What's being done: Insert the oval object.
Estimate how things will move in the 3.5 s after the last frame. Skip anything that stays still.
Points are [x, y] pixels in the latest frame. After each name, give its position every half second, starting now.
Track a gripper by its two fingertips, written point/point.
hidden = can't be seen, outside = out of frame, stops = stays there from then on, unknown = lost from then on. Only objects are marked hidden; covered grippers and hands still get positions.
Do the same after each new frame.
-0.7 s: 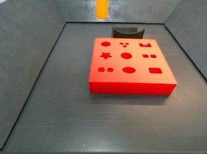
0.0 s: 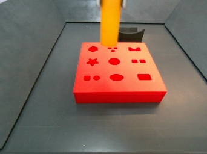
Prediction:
orange oval peg: [111, 19] [122, 31] [129, 45] [126, 56] [121, 55] [121, 59] [117, 62] [111, 63]
red block with shaped holes: [118, 73] [118, 73] [118, 73] [118, 73] [118, 73] [118, 73] [116, 73] [112, 73]
robot gripper: [99, 7]/[123, 8] [112, 22]/[135, 23] [120, 40]/[141, 39] [117, 52]/[137, 51] [112, 51]/[131, 50] [112, 55]/[131, 54] [108, 59]/[127, 58] [102, 61]/[120, 59]

